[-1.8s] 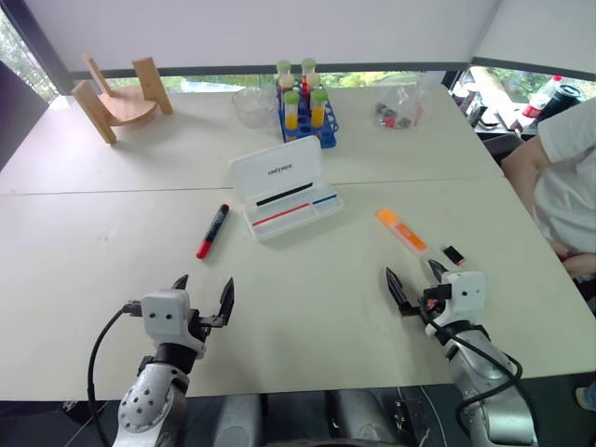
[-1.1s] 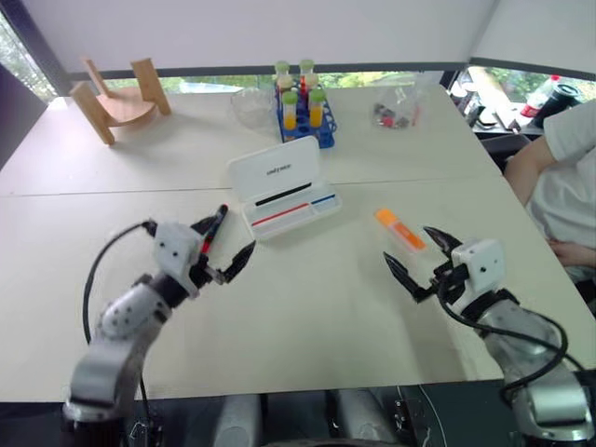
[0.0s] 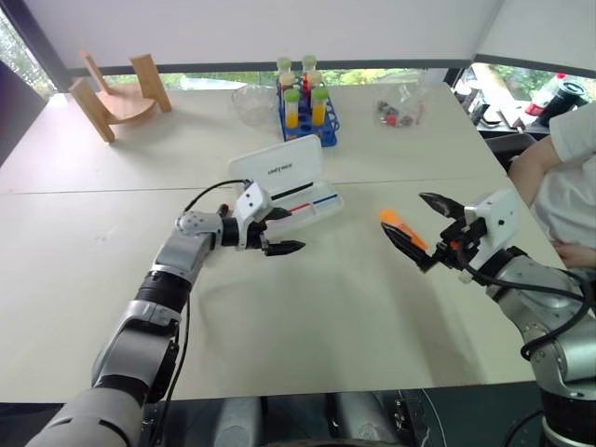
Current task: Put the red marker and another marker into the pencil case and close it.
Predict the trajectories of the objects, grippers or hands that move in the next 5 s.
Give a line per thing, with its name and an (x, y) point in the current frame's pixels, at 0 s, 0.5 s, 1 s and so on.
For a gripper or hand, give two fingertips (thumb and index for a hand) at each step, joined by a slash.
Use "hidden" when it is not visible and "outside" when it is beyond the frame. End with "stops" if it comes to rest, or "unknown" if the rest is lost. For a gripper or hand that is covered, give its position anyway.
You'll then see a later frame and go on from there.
white translucent pencil case: (286, 189) (292, 211) (296, 246) (296, 244) (295, 243) (295, 228) (295, 240) (295, 242) (295, 242) (291, 243) (290, 243)
black marker with red cap: (212, 231) (212, 231) (212, 231) (212, 231) (212, 231) (212, 231) (204, 229) (254, 228) (281, 246) (286, 255) (285, 254)
left gripper: (292, 213)/(305, 244) (291, 245)/(300, 262) (285, 288)/(289, 292) (255, 257)/(270, 262) (224, 225)/(251, 232) (205, 227)/(234, 229) (198, 226)/(210, 226) (247, 225)/(255, 235) (279, 229)/(283, 258) (267, 199)/(275, 240) (225, 217)/(240, 260)
right gripper: (381, 222)/(419, 194) (386, 214)/(427, 186) (392, 207)/(434, 179) (390, 204)/(430, 176) (387, 202)/(427, 172) (386, 197)/(426, 170) (386, 197)/(426, 169) (386, 193)/(426, 165) (389, 192)/(431, 163) (386, 211)/(424, 185) (386, 223)/(407, 209)
human hand on the right: (555, 241)/(554, 249) (554, 241)/(554, 248) (554, 241)/(555, 249) outside outside outside outside outside outside (545, 233)/(543, 239) (547, 234)/(546, 241)

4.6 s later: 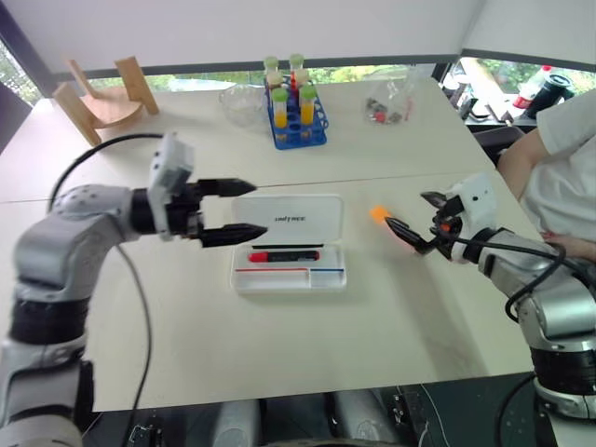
orange highlighter: (396, 229) (399, 226) (384, 223) (293, 267) (269, 275) (273, 276) stops
small black eraser: hidden (450, 251) (450, 251) (450, 251) (450, 251) hidden (450, 251) (452, 253) (397, 262) (342, 271) (333, 274)
left gripper: (257, 187)/(268, 229) (217, 224)/(232, 267) (207, 230)/(222, 274) (211, 226)/(224, 272) (213, 230)/(226, 275) (215, 228)/(229, 274) (230, 229)/(242, 276) (230, 229)/(242, 275) (230, 230)/(243, 275) (229, 231)/(243, 276) (231, 222)/(242, 257)
right gripper: (385, 218)/(420, 194) (387, 224)/(404, 212) (372, 228)/(381, 213) (284, 278)/(290, 259) (261, 287)/(263, 265) (279, 241)/(290, 199) (414, 236)/(445, 215) (439, 257)/(459, 245) (388, 266)/(399, 256) (338, 275)/(340, 268) (335, 270)/(337, 250)

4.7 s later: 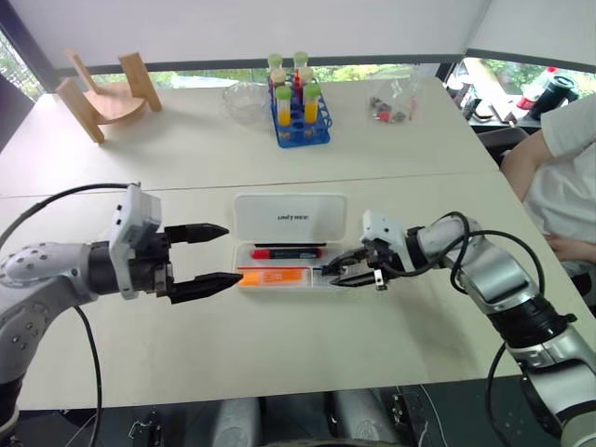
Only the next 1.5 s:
left gripper: (230, 231)/(244, 276) (232, 216)/(241, 244) (234, 200)/(238, 213) (244, 191)/(245, 195)
right gripper: (329, 282)/(326, 267) (339, 262)/(344, 238) (350, 243)/(362, 209) (359, 232)/(374, 192)

